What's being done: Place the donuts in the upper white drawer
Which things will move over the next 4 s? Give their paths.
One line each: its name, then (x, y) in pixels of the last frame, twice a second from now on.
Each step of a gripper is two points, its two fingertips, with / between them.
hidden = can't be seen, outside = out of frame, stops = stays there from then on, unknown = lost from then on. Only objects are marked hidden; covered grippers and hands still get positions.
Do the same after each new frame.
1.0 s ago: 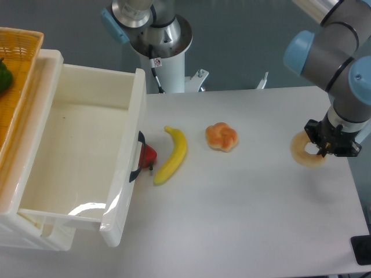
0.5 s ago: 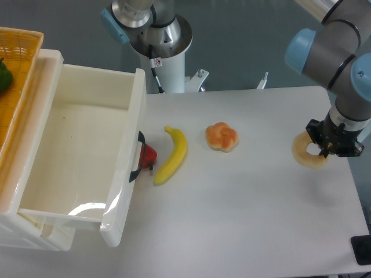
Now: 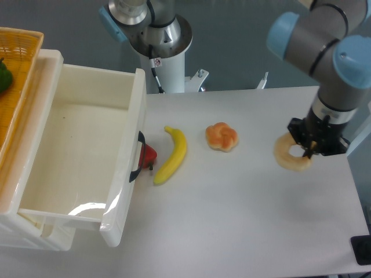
tan ring donut: (293, 152) (232, 147) (170, 145) (115, 144) (112, 169) (116, 179) stops
gripper: (309, 156)/(309, 156) (248, 146)/(248, 146) (190, 145)/(190, 145) (127, 145)/(127, 145) (108, 151)/(83, 140) (110, 150)/(71, 132) (181, 145)/(139, 132) (267, 136)/(229, 125) (311, 155)/(279, 140)

